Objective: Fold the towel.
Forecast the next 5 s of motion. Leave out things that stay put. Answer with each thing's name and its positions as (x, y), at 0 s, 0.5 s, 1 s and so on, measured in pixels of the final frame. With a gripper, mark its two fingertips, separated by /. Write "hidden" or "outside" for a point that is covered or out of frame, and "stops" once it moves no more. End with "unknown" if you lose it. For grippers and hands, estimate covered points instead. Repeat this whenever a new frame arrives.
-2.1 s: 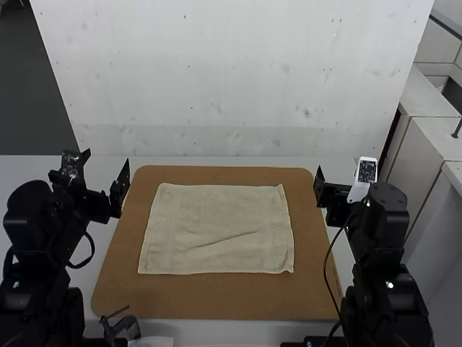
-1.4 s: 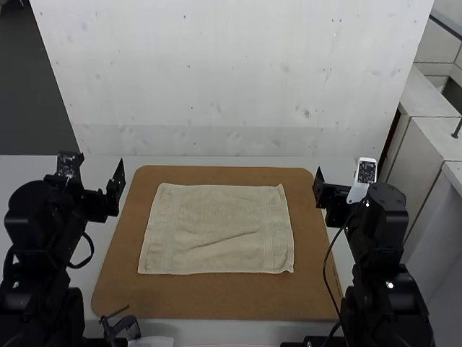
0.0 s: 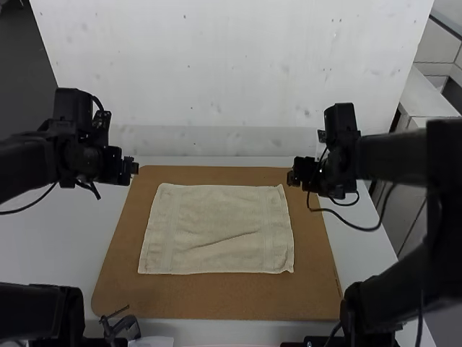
beige towel: (218, 229) (218, 229) (218, 229) (218, 229) (218, 229) (218, 229) (221, 217) (225, 203) (227, 203) (227, 212) (227, 221)
left gripper: (108, 171)/(137, 171) (112, 167)/(141, 167) (117, 168)/(145, 169) (133, 182)/(156, 185) (147, 186)/(169, 192) (162, 189)/(169, 192) (165, 176)/(169, 178) (166, 159)/(171, 161) (163, 168)/(168, 170) (158, 193)/(162, 195) (155, 208)/(160, 210)
right gripper: (289, 182)/(317, 183) (269, 194)/(293, 192) (270, 195)/(288, 192) (271, 194)/(275, 193) (271, 194)/(275, 193) (271, 194)/(275, 194) (274, 183)/(279, 183) (279, 169)/(283, 169) (284, 176)/(288, 176) (288, 197)/(292, 197) (289, 210)/(294, 210)

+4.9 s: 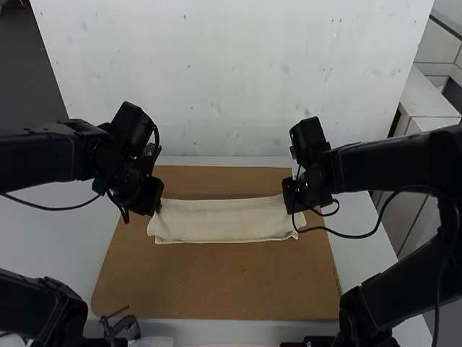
beige towel: (227, 220) (227, 222) (227, 223) (227, 226) (227, 226) (234, 225) (256, 221) (277, 216) (283, 212) (270, 211) (265, 210)
left gripper: (154, 208)/(159, 210) (159, 207)/(162, 210) (161, 207)/(169, 210) (149, 199)/(175, 206) (140, 168)/(166, 172) (140, 173)/(165, 178) (139, 175)/(164, 179) (138, 173)/(164, 177) (138, 173)/(164, 176) (137, 176)/(163, 180) (136, 177)/(162, 181)
right gripper: (290, 208)/(295, 208) (287, 215)/(291, 215) (282, 212)/(291, 211) (276, 210)/(302, 209) (280, 220)/(301, 218) (290, 222)/(296, 220) (310, 214)/(315, 213) (324, 203)/(329, 201) (301, 196)/(306, 194) (255, 199)/(260, 198) (234, 193)/(254, 191)

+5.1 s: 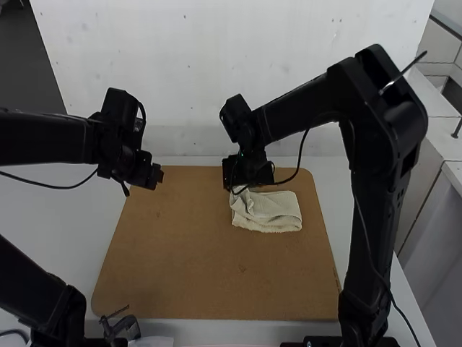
left gripper: (136, 177)/(162, 181) (136, 176)/(162, 179) (136, 175)/(162, 178) (136, 174)/(162, 177) (125, 167)/(153, 169) (105, 154)/(139, 156) (82, 137)/(123, 139) (52, 117)/(98, 119) (39, 127)/(84, 128) (76, 161)/(117, 167) (87, 168)/(125, 175)
right gripper: (230, 191)/(255, 189) (253, 205)/(258, 205) (244, 199)/(257, 197) (236, 192)/(256, 189) (278, 169)/(305, 169) (315, 159)/(349, 161) (333, 153)/(373, 157) (333, 152)/(373, 155) (330, 158)/(369, 162) (326, 166)/(364, 167) (321, 168)/(360, 169)

